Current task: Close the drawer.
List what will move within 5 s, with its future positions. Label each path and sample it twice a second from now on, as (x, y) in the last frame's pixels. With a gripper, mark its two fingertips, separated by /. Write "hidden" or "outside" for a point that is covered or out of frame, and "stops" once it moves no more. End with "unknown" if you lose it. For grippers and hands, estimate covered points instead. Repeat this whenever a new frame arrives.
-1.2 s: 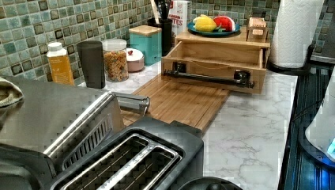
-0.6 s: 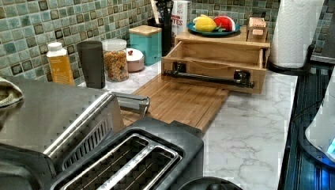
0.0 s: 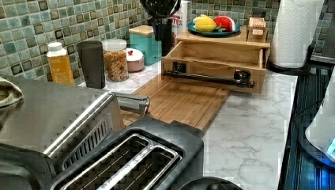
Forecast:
wooden drawer with black handle: (215, 65) (215, 65) (215, 65) (215, 65) (215, 65) (215, 65) (215, 65) (216, 64) (218, 59) (220, 54) (221, 49)
robot gripper: (158, 40)/(160, 39) (165, 54)/(167, 53) (166, 66)/(168, 65) (171, 74)/(174, 73) (180, 81)/(183, 80) (189, 87)/(192, 86) (194, 90)/(197, 89) (201, 91)/(204, 90) (206, 85)/(209, 85) (210, 77)/(212, 76) (213, 69)/(216, 68)

